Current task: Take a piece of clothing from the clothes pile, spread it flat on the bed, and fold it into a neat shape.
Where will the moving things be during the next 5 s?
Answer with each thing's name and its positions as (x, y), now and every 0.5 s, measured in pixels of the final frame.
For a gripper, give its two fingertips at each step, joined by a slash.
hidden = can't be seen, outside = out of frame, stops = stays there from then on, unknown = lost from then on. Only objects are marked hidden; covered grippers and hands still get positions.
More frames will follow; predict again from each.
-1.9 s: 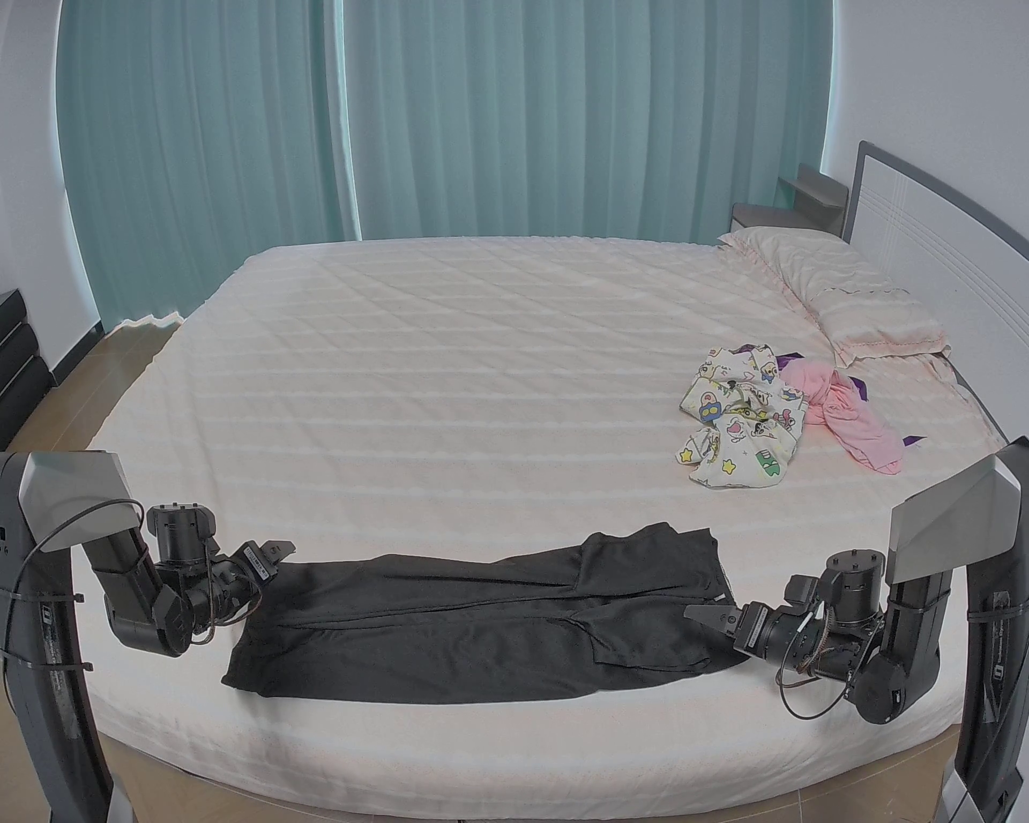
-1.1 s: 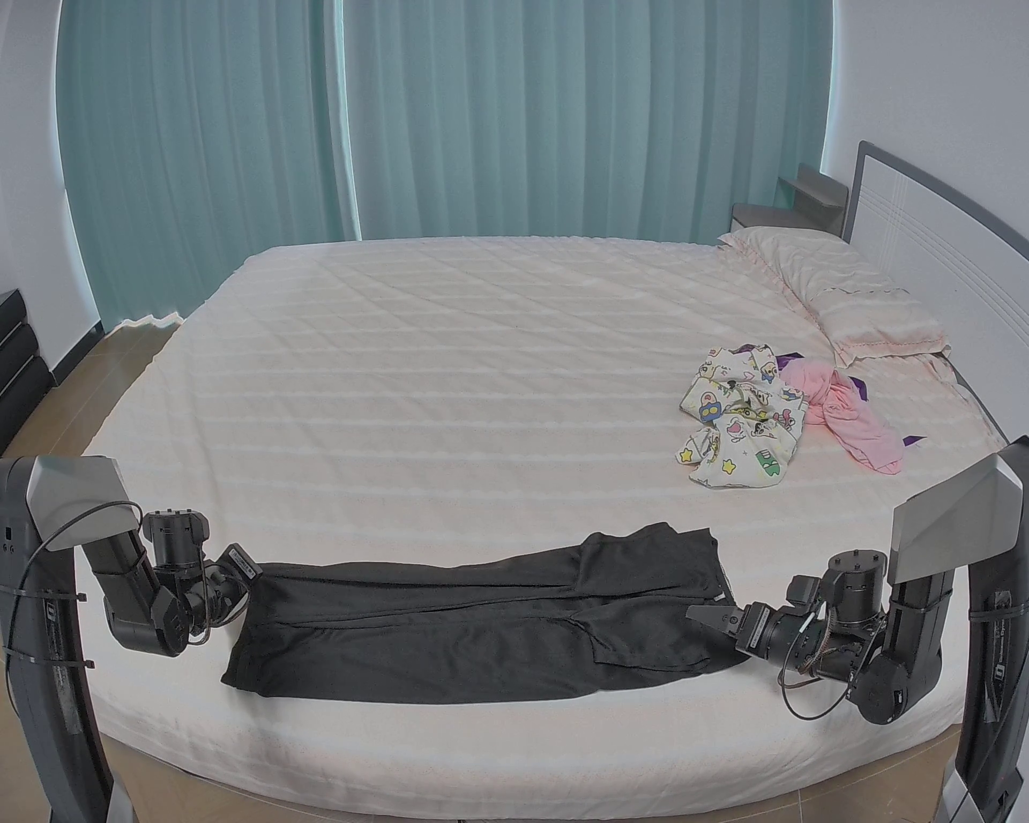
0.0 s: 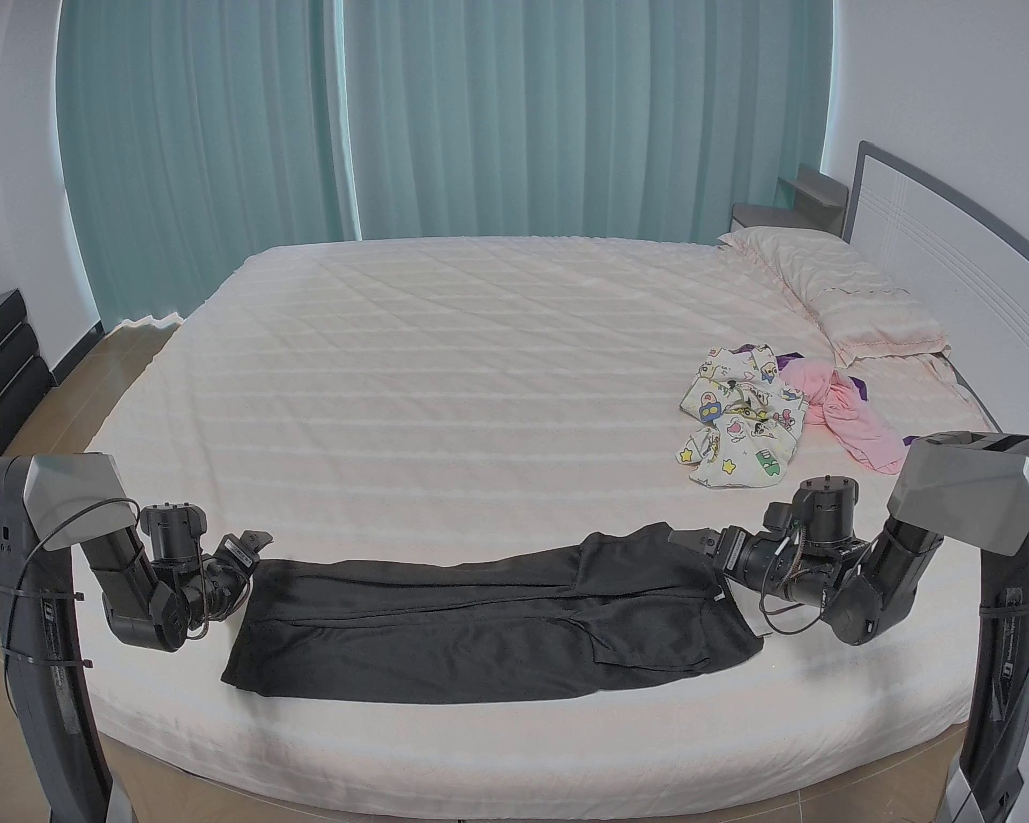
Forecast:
black trousers: (498, 624) (498, 624) (498, 624) (498, 624) (498, 624) (498, 608) (498, 591) stops
robot's left gripper: (238, 589)/(268, 539) (238, 588)/(267, 537) (238, 587)/(267, 537) (238, 587)/(267, 537) (237, 590)/(266, 540) (232, 588)/(264, 535) (248, 641)/(287, 592) (255, 650)/(293, 602) (255, 651)/(293, 603) (255, 652)/(293, 605) (252, 648)/(288, 598)
robot's right gripper: (674, 535)/(717, 559) (656, 542)/(702, 554) (687, 565)/(689, 566) (696, 578)/(698, 579) (689, 560)/(732, 581) (714, 562)/(747, 598) (695, 578)/(730, 616) (671, 575)/(707, 614) (691, 600)/(699, 606) (710, 606)/(713, 608) (699, 587)/(742, 618)

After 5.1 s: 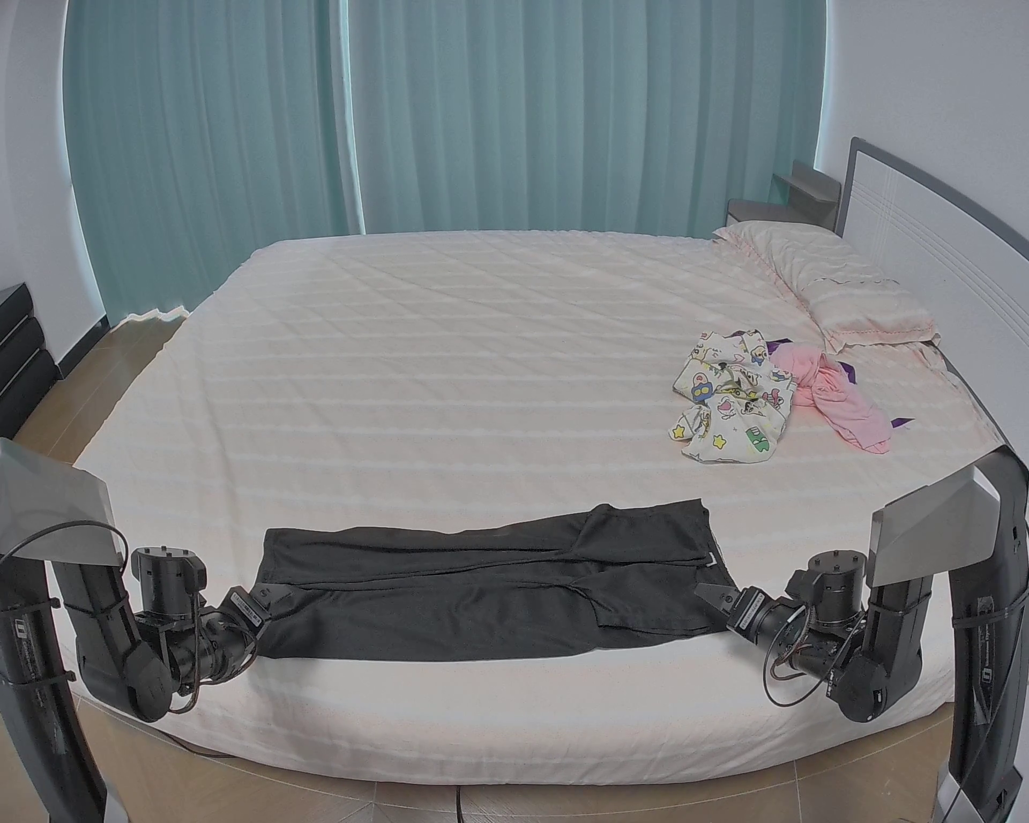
black trousers: (498, 588) (498, 608) (498, 647) stops
robot's left gripper: (251, 644)/(286, 593) (247, 616)/(281, 562) (236, 590)/(275, 544) (241, 595)/(283, 555) (257, 580)/(264, 574) (237, 577)/(240, 575) (220, 584)/(254, 548) (196, 603)/(233, 560) (202, 607)/(243, 569) (228, 613)/(280, 602) (238, 621)/(292, 619)
robot's right gripper: (702, 587)/(743, 618) (728, 563)/(764, 598) (733, 560)/(768, 596) (730, 568)/(766, 602) (729, 569)/(765, 603) (729, 569)/(765, 604) (729, 570)/(765, 605) (729, 571)/(765, 605) (726, 573)/(763, 608) (723, 579)/(760, 613) (722, 582)/(759, 615)

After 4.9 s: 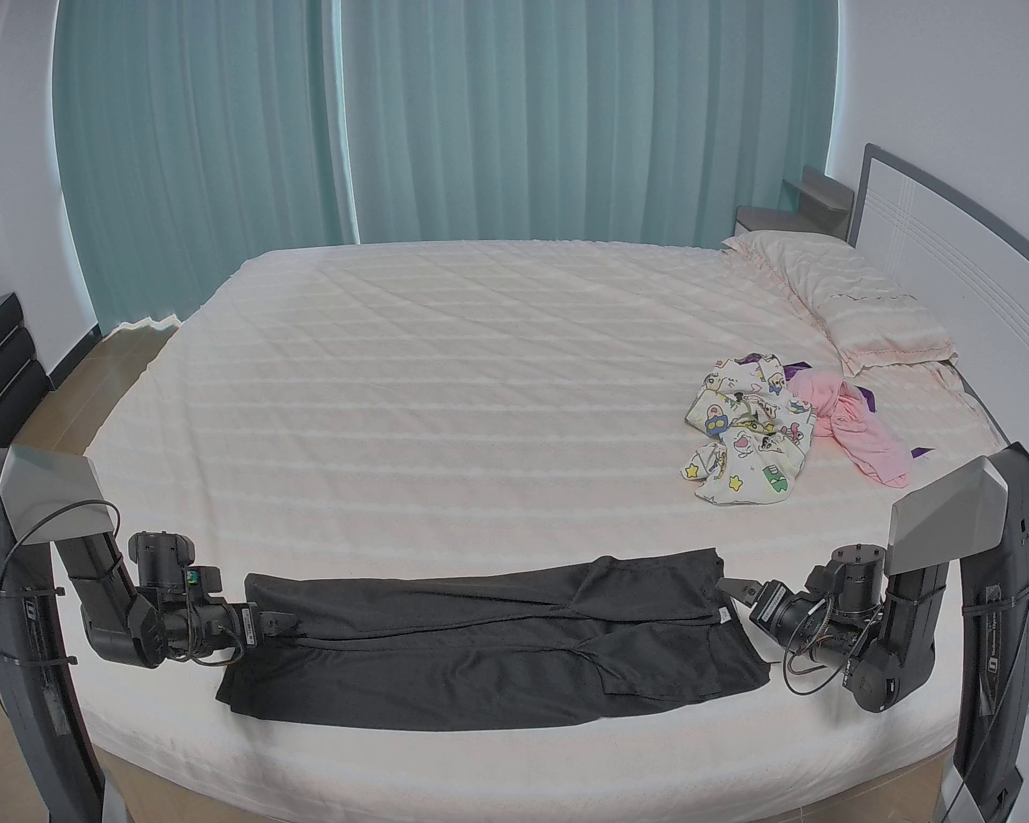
black trousers: (495, 648) (495, 648) (494, 647) (486, 645) (465, 645) (443, 645) (452, 647) (465, 648) (439, 648) (398, 648) (379, 651)
robot's left gripper: (237, 620)/(291, 619) (260, 623)/(270, 622) (257, 620)/(261, 620) (229, 609)/(233, 608) (195, 595)/(198, 594) (151, 571)/(154, 570) (243, 570)/(247, 567) (332, 574)/(337, 571) (382, 575)/(387, 572) (426, 574)/(431, 571) (445, 588)/(459, 579)

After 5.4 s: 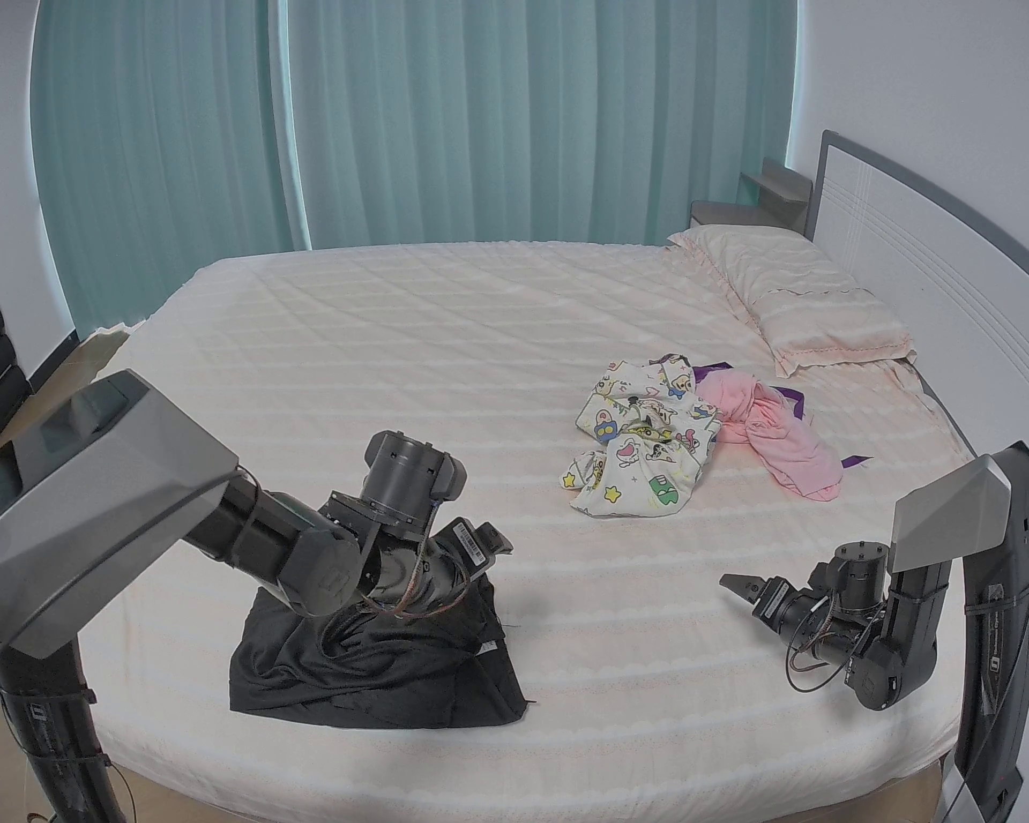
black trousers: (376, 654) (379, 640) (380, 630) (412, 628) (464, 631) (519, 635) (573, 638) (596, 639) stops
robot's left gripper: (438, 600)/(506, 549) (379, 628)/(441, 567) (326, 670)/(371, 604) (291, 651)/(324, 581) (279, 656)/(312, 589) (278, 657)/(309, 591) (279, 658)/(310, 594) stops
robot's right gripper: (725, 578)/(762, 612) (723, 580)/(761, 614) (718, 586)/(756, 619) (716, 588)/(754, 620) (710, 585)/(751, 615) (625, 594)/(679, 608) (539, 603)/(607, 592) (546, 629)/(598, 611) (631, 602)/(634, 601) (701, 600)/(704, 600) (710, 639)/(730, 638)

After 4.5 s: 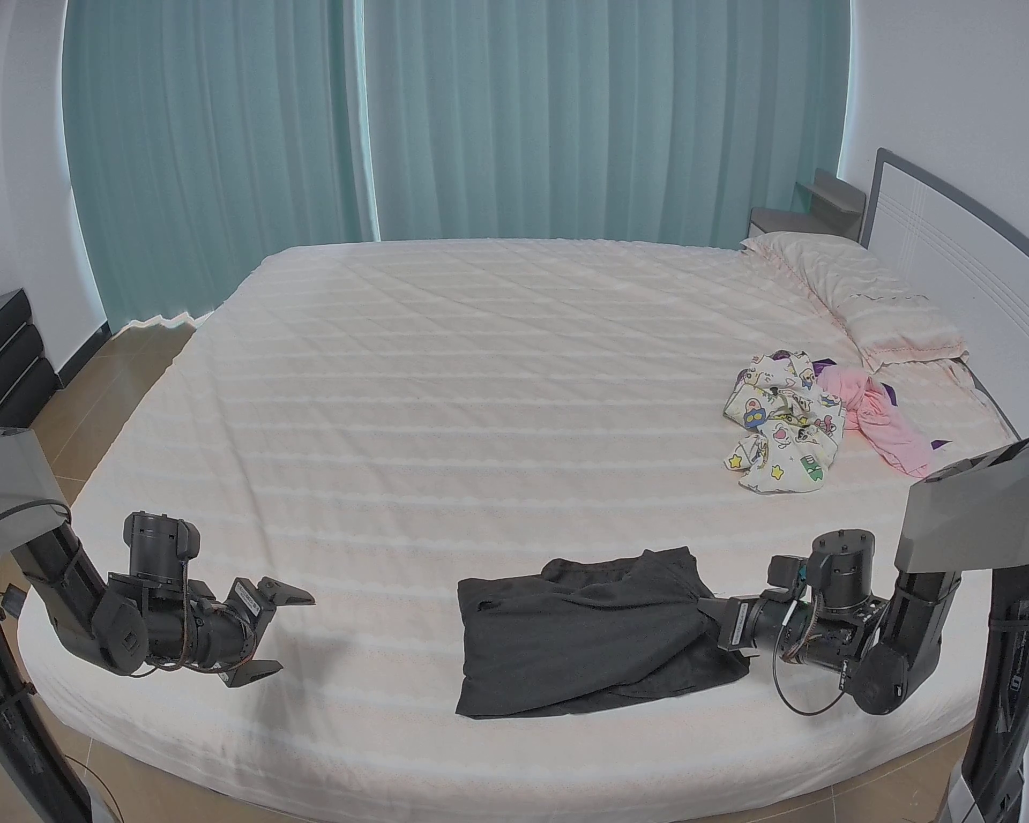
black trousers: (598, 635) (598, 636) (598, 636) (598, 636) (598, 635) (599, 633) (601, 633) (600, 627) (598, 622) (597, 616) (595, 609)
robot's right gripper: (701, 600)/(704, 600) (710, 639)/(730, 638) (691, 586)/(742, 589) (635, 545)/(681, 562) (660, 555)/(662, 556) (687, 537)/(689, 539) (696, 543)/(698, 544) (687, 536)/(715, 559) (694, 558)/(731, 588) (684, 615)/(724, 629) (674, 608)/(710, 619)

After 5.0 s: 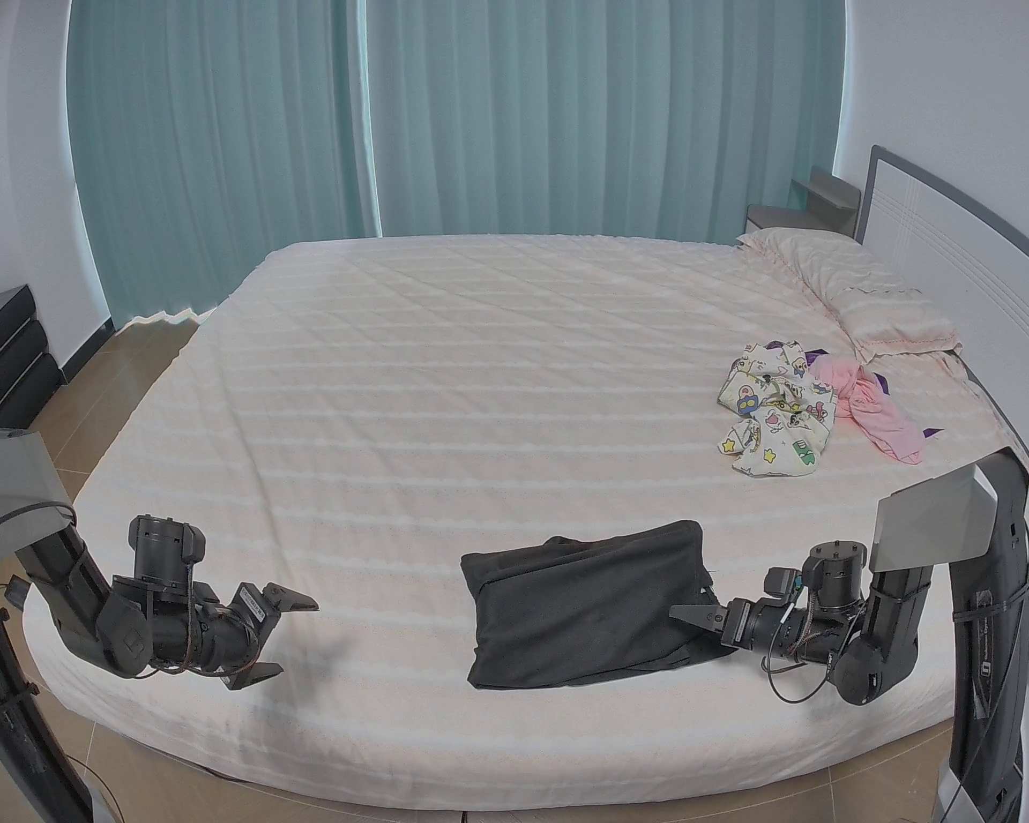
robot's right gripper: (674, 608)/(710, 619) (701, 622)/(703, 622) (727, 628)/(729, 628) (715, 613)/(753, 623) (684, 527)/(718, 548) (673, 529)/(681, 535) (688, 522)/(690, 524) (682, 511)/(715, 539) (696, 577)/(729, 605) (685, 606)/(720, 628) (706, 630)/(709, 631)

